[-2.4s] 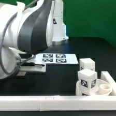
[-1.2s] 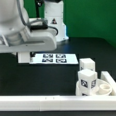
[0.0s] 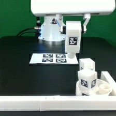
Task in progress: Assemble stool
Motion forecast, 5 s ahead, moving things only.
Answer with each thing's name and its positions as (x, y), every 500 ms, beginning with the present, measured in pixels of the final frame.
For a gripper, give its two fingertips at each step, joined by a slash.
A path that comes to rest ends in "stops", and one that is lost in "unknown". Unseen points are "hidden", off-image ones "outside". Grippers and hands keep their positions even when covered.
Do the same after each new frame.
white stool leg with tags: (73, 38) (104, 46) (105, 51) (105, 59) (106, 66) (106, 71) (107, 72) (106, 74) (106, 75) (107, 75) (107, 75)
gripper: (66, 33)/(79, 33) (96, 37)/(109, 36) (98, 42)/(111, 41) (100, 56)/(113, 55) (99, 62)/(111, 61) (100, 64)/(112, 64) (100, 68)/(112, 67) (100, 68)/(112, 67) (97, 68)/outside (97, 65)/outside (97, 65)/outside

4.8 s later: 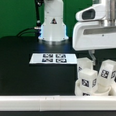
white stool leg with tags: (107, 75) (107, 75) (106, 74) (106, 74) (107, 75) (108, 76) (108, 77) stops
gripper: (98, 64)/outside (101, 63)/outside (100, 64)/outside (96, 68)/outside (99, 69)/(109, 71) (103, 70)/(106, 73) (104, 69)/(106, 73) (102, 57)/outside (99, 60)/outside (97, 62)/outside (103, 66)/outside

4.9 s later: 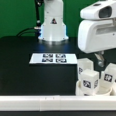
white stool leg with tags: (109, 78) (108, 77) (108, 77) (106, 77) (106, 78) (105, 79) (104, 80) stops
white stool leg with tags: (90, 83) (90, 83) (88, 82) (86, 81) (86, 81) (85, 81) (84, 81) stops
white stool leg with tags: (86, 71) (86, 71) (85, 70) (86, 69) (88, 69) (89, 70) (92, 71) (94, 71) stops
round white stool seat: (94, 89) (94, 89) (93, 88) (92, 87) (93, 88) (94, 89) stops
gripper: (104, 65)/outside (105, 73)/outside (106, 73)/(115, 70) (101, 72)/(114, 72) (100, 71)/(112, 74) (102, 71)/(110, 76) (104, 73)/(105, 77) (105, 71)/(105, 79) (103, 61)/outside (99, 61)/outside (96, 64)/outside

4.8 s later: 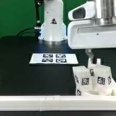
white stool leg with tags: (103, 80) (103, 80) (103, 80) (103, 80) (104, 80) (104, 80) (105, 80) (106, 80) (108, 81) stops
white stool leg with tags: (83, 80) (83, 80) (83, 80) (83, 80) (81, 79) (81, 79) (80, 79) (80, 79) (82, 80) (83, 80) (83, 80)
gripper: (97, 63)/outside (97, 68)/outside (97, 71)/(113, 65) (98, 78)/(110, 72) (99, 76)/(109, 74) (97, 74)/(111, 75) (101, 73)/(111, 76) (103, 72)/(108, 77) (111, 73)/(109, 77) (111, 71)/(110, 79) (106, 64)/outside

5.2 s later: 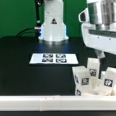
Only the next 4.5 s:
white stool leg with tags: (108, 82) (108, 82) (108, 82) (108, 82) (108, 82) (106, 82) (102, 82) (95, 82) (89, 82) (86, 82)
white stool leg with tags: (83, 80) (83, 80) (83, 80) (83, 80) (83, 80) (82, 77) (80, 73) (83, 72) (88, 70) (91, 70)
white stool leg with tags: (93, 70) (93, 70) (93, 70) (93, 70) (93, 70) (97, 71) (103, 72) (107, 76) (109, 79) (108, 80)
gripper: (105, 64)/outside (104, 67)/outside (100, 70)/outside (101, 70)/outside (106, 80)/(112, 72) (106, 77)/(112, 74) (94, 76)/(106, 75) (92, 75)/(105, 77) (84, 75)/(95, 79) (81, 74)/(91, 80)

